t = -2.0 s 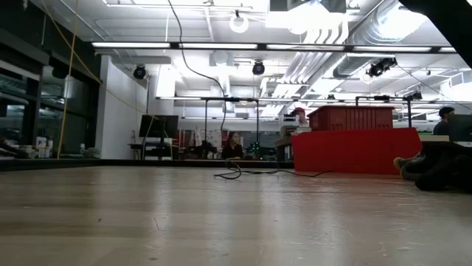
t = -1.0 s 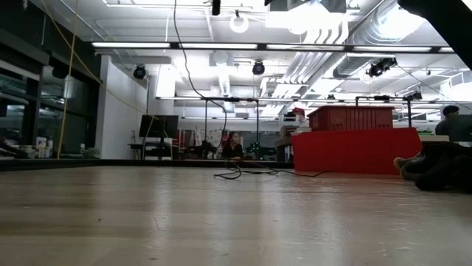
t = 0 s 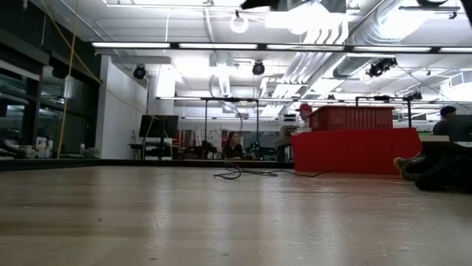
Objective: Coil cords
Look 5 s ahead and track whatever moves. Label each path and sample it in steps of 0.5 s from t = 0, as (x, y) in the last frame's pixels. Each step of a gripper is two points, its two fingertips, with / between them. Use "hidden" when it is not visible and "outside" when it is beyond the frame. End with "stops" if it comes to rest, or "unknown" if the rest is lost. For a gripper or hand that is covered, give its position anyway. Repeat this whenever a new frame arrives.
black cord: (240, 137) (243, 136) (246, 136) (246, 136) (243, 136) (238, 135) (233, 134) (240, 132) (246, 129) stops
robot's right gripper: outside/(242, 9) (251, 18)/(256, 29) (232, 8)/(238, 19) (231, 4)/(234, 11) (232, 3)/(233, 5) outside outside outside outside outside outside

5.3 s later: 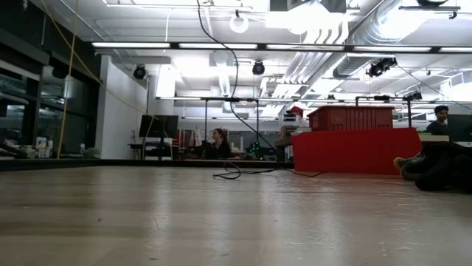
black cord: (246, 128) (244, 129) (245, 132) (250, 129) (254, 127) stops
robot's right gripper: outside outside outside outside outside outside (230, 5)/(237, 15) outside/(234, 6) outside/(232, 0) outside/(233, 2) outside

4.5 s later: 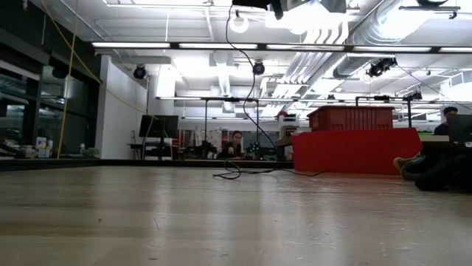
robot's right gripper: outside/(233, 2) outside outside outside outside outside outside outside outside outside outside

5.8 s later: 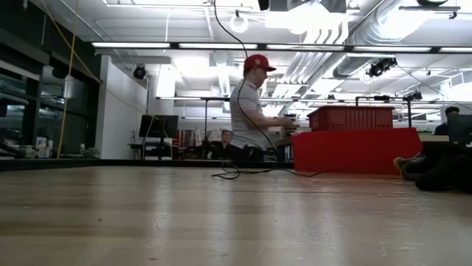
black cord: (254, 126) (251, 120) (245, 116) (239, 115) (236, 115) (235, 114) (222, 116) (193, 118) (165, 112) (166, 113) (172, 118)

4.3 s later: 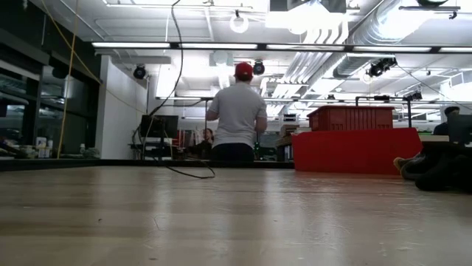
black cord: (163, 112) (170, 116) (177, 121) (190, 127) (204, 132) (204, 133) (203, 132) (197, 128) (190, 125) (179, 124) (165, 126)
robot's right gripper: outside outside outside outside outside outside/(205, 6) outside/(206, 9) outside/(203, 8) outside outside outside

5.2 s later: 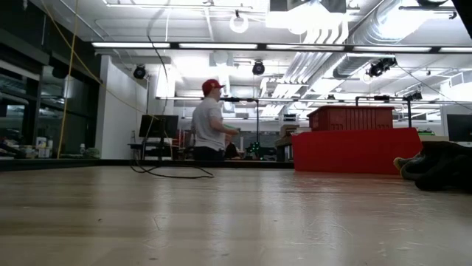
black cord: (159, 126) (138, 123) (136, 129) (156, 130) (172, 131) (175, 131) (176, 133) (176, 134) (181, 134) stops

